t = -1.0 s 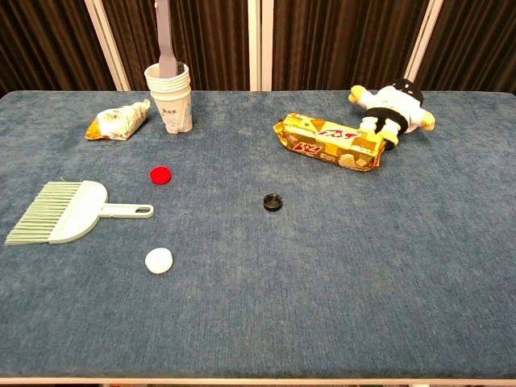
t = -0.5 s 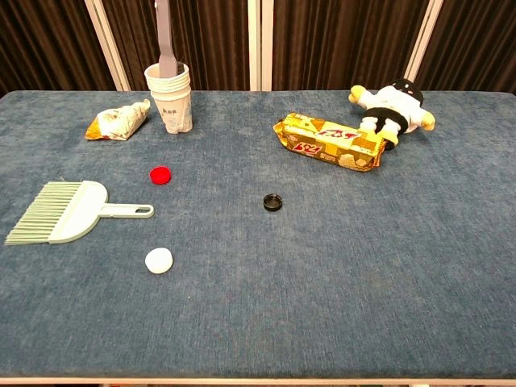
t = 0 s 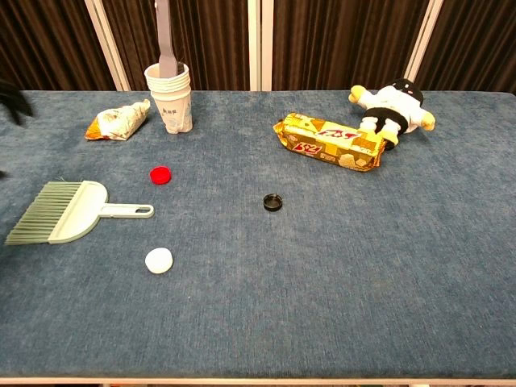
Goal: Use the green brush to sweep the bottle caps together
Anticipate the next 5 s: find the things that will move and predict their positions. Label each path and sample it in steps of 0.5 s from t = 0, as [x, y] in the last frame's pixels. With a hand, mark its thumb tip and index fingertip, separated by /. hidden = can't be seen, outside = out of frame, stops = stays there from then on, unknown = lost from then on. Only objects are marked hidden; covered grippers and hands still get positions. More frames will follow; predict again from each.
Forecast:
green hand brush: [75, 212] [75, 212] [75, 212] [75, 212] [76, 215] [82, 200] [108, 168] [136, 147] [187, 166] [244, 174] [253, 158]
red bottle cap: [160, 175] [160, 175] [160, 175] [160, 175] [160, 175] [160, 175] [160, 175] [160, 175] hidden hidden [264, 202]
black bottle cap: [272, 202] [272, 202] [272, 202] [272, 202] [272, 202] [272, 202] [272, 202] [272, 202] [272, 202] [275, 203] [284, 203]
five-fingered robot hand: [2, 174]/[31, 114] [91, 207]/[120, 163] [111, 225]/[137, 189] [114, 223]/[134, 199] [116, 224]/[133, 203] [121, 204]/[135, 182] [144, 160]/[153, 137] [166, 129]/[171, 109] [218, 148]/[223, 129] [277, 154]/[282, 135] [285, 133]/[287, 112]

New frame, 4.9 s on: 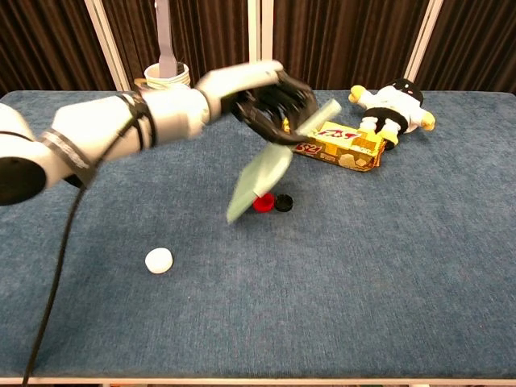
green hand brush: [273, 163] [180, 154] [132, 200] [170, 232] [230, 222] [278, 200] [266, 179] [179, 171] [121, 175] [125, 181] [127, 185]
white bottle cap: [159, 260] [159, 260] [159, 260] [159, 260] hidden hidden hidden hidden [270, 217] stops
five-fingered robot hand: [306, 139]/[310, 117] [206, 125]/[205, 104] [162, 165]/[160, 144] [205, 200]/[201, 178] [268, 195]/[265, 172] [318, 176]/[315, 153] [306, 160]/[304, 138] [219, 163]/[224, 142] [160, 173]/[171, 154] outside outside

